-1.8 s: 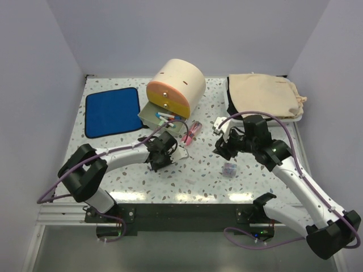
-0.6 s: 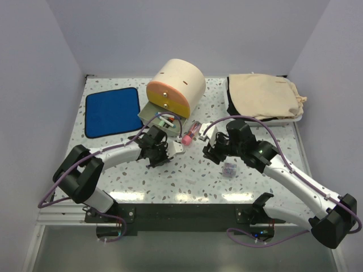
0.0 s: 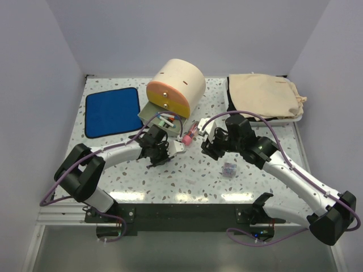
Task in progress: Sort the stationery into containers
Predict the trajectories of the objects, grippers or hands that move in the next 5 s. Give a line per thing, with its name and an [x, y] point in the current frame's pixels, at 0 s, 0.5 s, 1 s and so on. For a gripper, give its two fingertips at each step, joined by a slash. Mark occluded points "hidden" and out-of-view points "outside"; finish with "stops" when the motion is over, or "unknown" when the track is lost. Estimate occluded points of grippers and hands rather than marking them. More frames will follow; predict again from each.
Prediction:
thin dark pen: [159, 163] [159, 163] [159, 163] [159, 163] [159, 163] [158, 165] [146, 176] [140, 173] [140, 173] [139, 171] [138, 170]
robot's left gripper: [162, 162]/[163, 165] [161, 162]/[162, 165] [159, 163]/[160, 167] [158, 164]/[159, 167] [157, 164]/[157, 166] [157, 165]/[157, 165] [147, 177]/[147, 178] [140, 173]/[140, 173] [140, 173]/[140, 173] [140, 170]/[140, 171] [139, 170]/[139, 170]
robot's right gripper: [202, 151]/[205, 142] [202, 150]/[205, 141] [201, 150]/[205, 141] [201, 150]/[205, 141] [201, 150]/[204, 141] [201, 149]/[204, 141] [199, 172]/[199, 164] [192, 182]/[191, 175] [189, 185]/[188, 179] stops

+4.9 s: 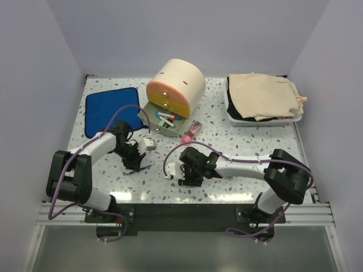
thin dark pen: [138, 170] [138, 170] [140, 166] [144, 165] [150, 160] [152, 160] [153, 160] [154, 160] [155, 161] [156, 161] [158, 158]
robot's left gripper: [139, 169]/[139, 170] [139, 170]/[139, 170] [141, 166]/[141, 166] [143, 168]/[143, 168] [150, 160]/[150, 160] [153, 159]/[153, 159] [153, 160]/[153, 160] [154, 159]/[154, 160] [154, 160]/[154, 160] [156, 160]/[156, 160] [158, 158]/[158, 158]
robot's right gripper: [190, 185]/[189, 178] [190, 185]/[190, 181] [190, 183]/[190, 182] [187, 164]/[187, 163] [180, 152]/[180, 152] [174, 150]/[174, 149] [173, 149]/[173, 148] [172, 150]/[171, 150] stops

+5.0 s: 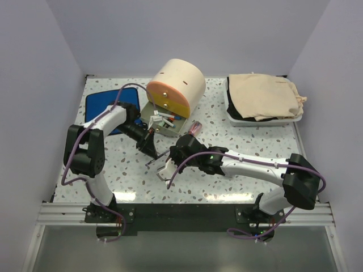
thin dark pen: [158, 158] [161, 154] [160, 154] [161, 154] [161, 154] [159, 152] [153, 137] hidden hidden hidden hidden
clear pen cap: [168, 151] [170, 148] [169, 148] [169, 149] [169, 148] [169, 146] [165, 134] hidden hidden hidden hidden
robot's left gripper: [158, 157]/[158, 157] [161, 154]/[161, 154] [161, 153]/[161, 153] [161, 154]/[161, 154] [160, 153]/[161, 153] [159, 156]/[159, 156] [149, 130]/[149, 131] [151, 113]/[151, 114] [158, 114]/[158, 117] [155, 102]/[154, 106] [153, 145]/[153, 145]
robot's right gripper: [170, 150]/[170, 150] [172, 147]/[172, 147] [172, 148]/[172, 147] [172, 147]/[172, 146] [173, 146]/[171, 144] [194, 139]/[193, 126] [216, 122]/[226, 109] [217, 127]/[227, 115] [221, 130]/[231, 119] [222, 131]/[232, 120] [219, 131]/[229, 121]

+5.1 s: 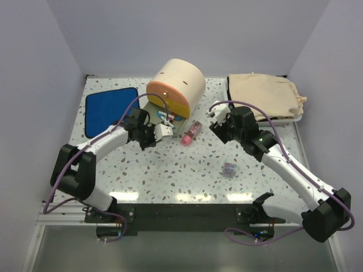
grey-green drawer: [163, 118] [167, 116] [172, 112] [174, 111] [174, 111] [174, 111] [174, 111] [174, 111] [174, 111] hidden hidden
robot's left gripper: [155, 145]/[155, 145] [165, 126]/[165, 126] [169, 117]/[169, 118] [166, 118]/[168, 122] [150, 92]/[164, 105] [155, 97]/[166, 106] [159, 98]/[168, 105] [161, 99]/[168, 105] [165, 102]/[167, 103] [160, 111]/[162, 112] [153, 121]/[156, 122]
robot's right gripper: [219, 131]/[229, 120] [221, 130]/[231, 120] [219, 130]/[229, 121] [219, 131]/[229, 121] [210, 122]/[223, 114] [210, 90]/[223, 86] [204, 89]/[216, 85] [204, 90]/[216, 86] [204, 91]/[216, 87] [204, 94]/[216, 91] [204, 100]/[214, 94]

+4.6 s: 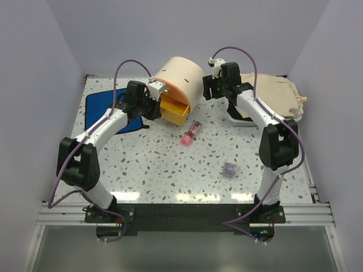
robot's left gripper: [159, 113]/[161, 114] [151, 120]/[157, 123] [140, 121]/[152, 127] [131, 130]/[144, 137] [128, 127]/[140, 134] [152, 141]/[152, 141] [187, 162]/[187, 162] [209, 163]/[209, 163] [218, 165]/[218, 165] stops
robot's right gripper: [204, 94]/[216, 91] [204, 104]/[214, 98] [215, 136]/[219, 123] [232, 165]/[234, 150] [237, 175]/[238, 159] [237, 175]/[237, 165] [236, 172]/[237, 167] [236, 170]/[237, 166] [238, 178]/[238, 175] [233, 171]/[234, 167] [230, 166]/[231, 163]

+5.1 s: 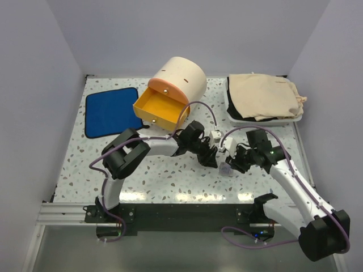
clear jar of paper clips: [226, 169] [226, 169] [226, 169] hidden [226, 169] hidden [172, 105] [163, 97] [156, 101] [152, 103] [152, 107]
robot's left gripper: [216, 161]/[217, 166] [235, 116]/[235, 132] [221, 155]/[221, 168] [230, 162]/[229, 177] [230, 164]/[230, 175] [221, 158]/[221, 169] [175, 95]/[183, 110] [157, 87]/[169, 94] [152, 89]/[164, 95] [148, 89]/[160, 94] [139, 86]/[157, 92]
robot's right gripper: [231, 167]/[233, 161] [246, 146]/[262, 135] [263, 110]/[287, 105] [258, 109]/[281, 104] [257, 111]/[280, 105] [257, 106]/[280, 100] [255, 102]/[276, 97] [251, 98]/[270, 92] [247, 100]/[265, 94] [246, 100]/[264, 94] [243, 102]/[260, 95]

